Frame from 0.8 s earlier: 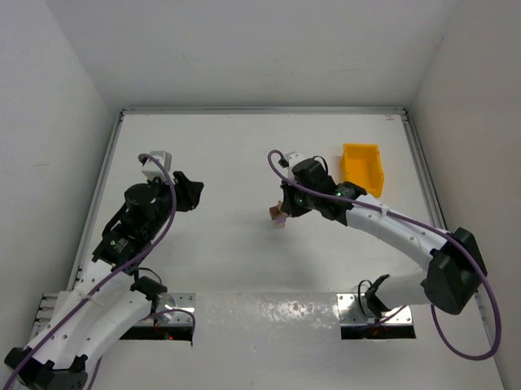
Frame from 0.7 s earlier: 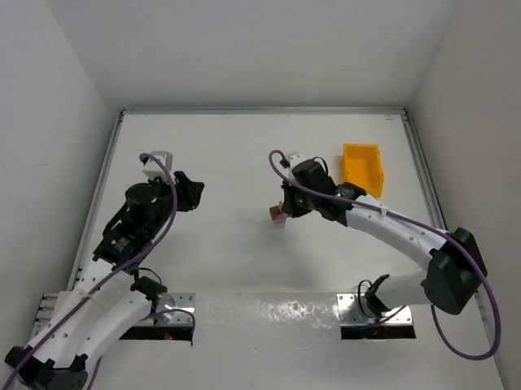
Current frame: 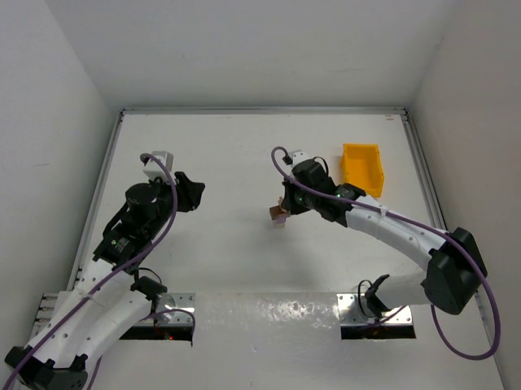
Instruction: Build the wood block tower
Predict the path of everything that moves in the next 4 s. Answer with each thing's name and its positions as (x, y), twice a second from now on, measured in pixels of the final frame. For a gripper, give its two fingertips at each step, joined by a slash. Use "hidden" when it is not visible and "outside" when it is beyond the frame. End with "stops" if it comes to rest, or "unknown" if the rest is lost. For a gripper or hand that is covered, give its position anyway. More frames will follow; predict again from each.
robot's right gripper: (285, 203)/(285, 203) (285, 203)/(285, 203) (284, 204)/(284, 204) (284, 205)/(284, 205) (284, 206)/(284, 205) (282, 206)/(285, 205) (280, 208)/(286, 206) (274, 207)/(290, 202) (281, 196)/(308, 190)

